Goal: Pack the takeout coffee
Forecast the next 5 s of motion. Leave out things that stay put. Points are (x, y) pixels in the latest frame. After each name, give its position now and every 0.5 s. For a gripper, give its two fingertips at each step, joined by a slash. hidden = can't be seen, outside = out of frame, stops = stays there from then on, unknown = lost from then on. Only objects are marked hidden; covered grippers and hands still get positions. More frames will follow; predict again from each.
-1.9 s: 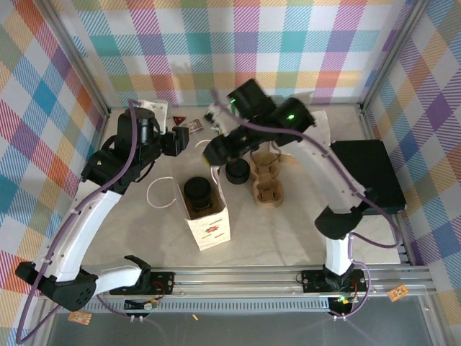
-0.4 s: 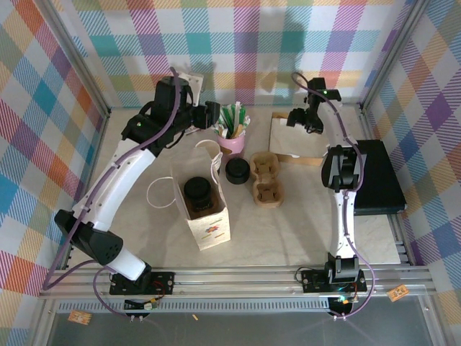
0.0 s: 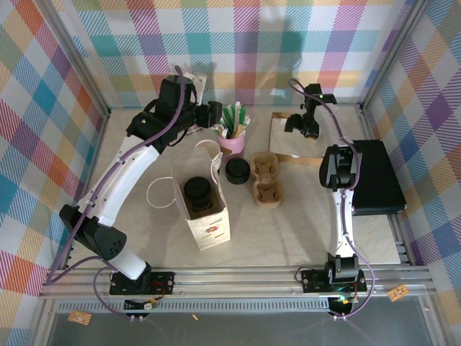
white paper napkin: (300, 136) (300, 136) (300, 136) (301, 136) (308, 135) (303, 123) (294, 107) (285, 92) (313, 63) (321, 64) (318, 67)
robot's left gripper: (199, 103)/(218, 107) (199, 104)/(217, 108) (196, 102)/(215, 107) (193, 107)/(212, 112) (193, 108)/(212, 114) (194, 108)/(213, 114) (189, 107)/(208, 112) (256, 96)/(273, 106) (311, 117)/(320, 125) (321, 99)/(330, 112) (303, 87)/(318, 101)
robot's right gripper: (289, 133)/(305, 137) (292, 141)/(301, 142) (294, 141)/(300, 142) (295, 140)/(300, 141) (299, 133)/(302, 133) (302, 118)/(303, 118) (299, 113)/(299, 113) (287, 88)/(288, 88) (313, 58)/(314, 58) (320, 60)/(320, 60) (323, 63)/(323, 64)

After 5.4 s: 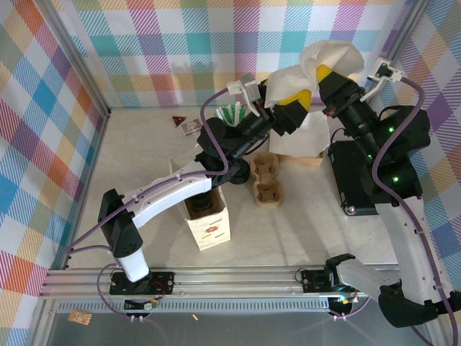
white paper napkin: (316, 70) (310, 74) (297, 66) (290, 65) (277, 76) (253, 99) (188, 170) (188, 185) (189, 198) stops
robot's left gripper: (292, 75)/(307, 90) (287, 78)/(290, 81) (284, 78)/(284, 78) (287, 84)/(287, 84) (272, 93)/(281, 101) (155, 107)/(175, 103) (121, 130)/(147, 123) (121, 134)/(148, 128) (119, 135)/(146, 129) (120, 134)/(147, 128) (126, 135)/(153, 129)
robot's right gripper: (321, 68)/(321, 68) (316, 76)/(316, 76) (301, 72)/(304, 81) (293, 70)/(292, 73) (295, 73)/(295, 73) (252, 91)/(253, 91) (188, 166)/(188, 165) (186, 184)/(186, 183) (192, 202)/(191, 189) (194, 200)/(193, 182) (187, 200)/(187, 192)

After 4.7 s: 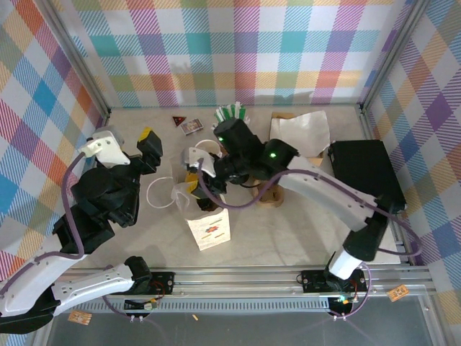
robot's left gripper: (122, 135)/(150, 129) (125, 135)/(153, 129) (125, 135)/(154, 129) (126, 134)/(156, 130) (147, 114)/(178, 114) (193, 104)/(224, 112) (210, 107)/(238, 117) (204, 109)/(233, 118) (192, 113)/(222, 121) stops
robot's right gripper: (188, 192)/(188, 183) (188, 207)/(188, 200) (193, 210)/(193, 204) (192, 205)/(192, 196) (216, 147)/(222, 130) (278, 102)/(297, 99) (295, 115)/(315, 116) (292, 127)/(311, 127) (293, 138)/(307, 139) (296, 139)/(305, 139) (300, 135)/(304, 135)

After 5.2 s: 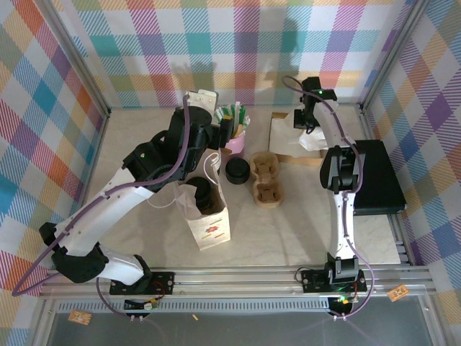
white paper napkin: (308, 131) (294, 99) (280, 68) (266, 36) (259, 50) (253, 63) (247, 80) (242, 103) (254, 106) (236, 133) (199, 168)
robot's left gripper: (193, 110)/(223, 117) (203, 100)/(232, 103) (255, 95)/(276, 92) (250, 76)/(265, 73) (247, 75)/(250, 74) (237, 81)/(237, 81) (243, 112)/(243, 112) (235, 134)/(235, 135) (234, 148)/(234, 148) (162, 145)/(186, 159) (120, 138)/(153, 141)
robot's right gripper: (304, 127)/(304, 127) (295, 78)/(295, 78) (262, 31)/(262, 31) (267, 34)/(267, 33) (264, 39)/(264, 39) (260, 51)/(262, 46) (248, 77)/(243, 78) (254, 82)/(247, 82) (267, 86)/(267, 85) (248, 117)/(247, 115) (195, 167)/(194, 165)

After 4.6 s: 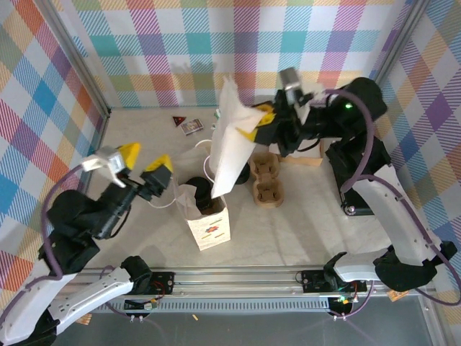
white paper napkin: (233, 137) (194, 173) (193, 193) (194, 195) (195, 197) (197, 198) (199, 199) stops
robot's left gripper: (142, 144)/(169, 154) (122, 139)/(155, 142) (127, 138)/(160, 142) (128, 138)/(161, 142) (120, 140)/(153, 142) (122, 139)/(155, 142) (127, 140)/(160, 142) (129, 140)/(161, 142) (132, 140)/(164, 142) (128, 141)/(160, 142) (124, 144)/(157, 144)
robot's right gripper: (238, 126)/(238, 125) (191, 171)/(191, 169) (194, 197)/(194, 196) (204, 205)/(204, 203) (202, 206)/(201, 201) (200, 201)/(197, 191) (203, 202)/(202, 201) (202, 200)/(198, 187) (205, 205)/(203, 200) (201, 207)/(198, 195) (203, 207)/(201, 200)

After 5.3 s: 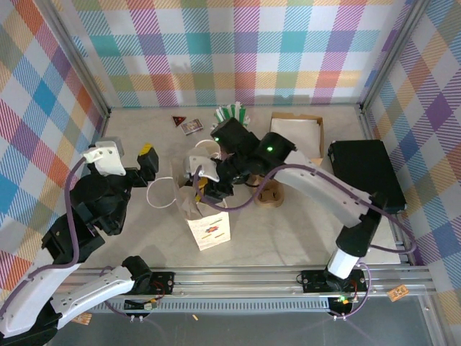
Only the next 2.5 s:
robot's left gripper: (115, 146)/(148, 144) (93, 151)/(123, 139) (119, 181)/(145, 172) (139, 178)/(164, 173) (140, 178)/(164, 173) (140, 172)/(164, 167)
robot's right gripper: (197, 200)/(196, 188) (271, 115)/(287, 106) (309, 173)/(327, 172) (305, 168)/(323, 166) (304, 166)/(327, 165) (305, 166)/(328, 166)

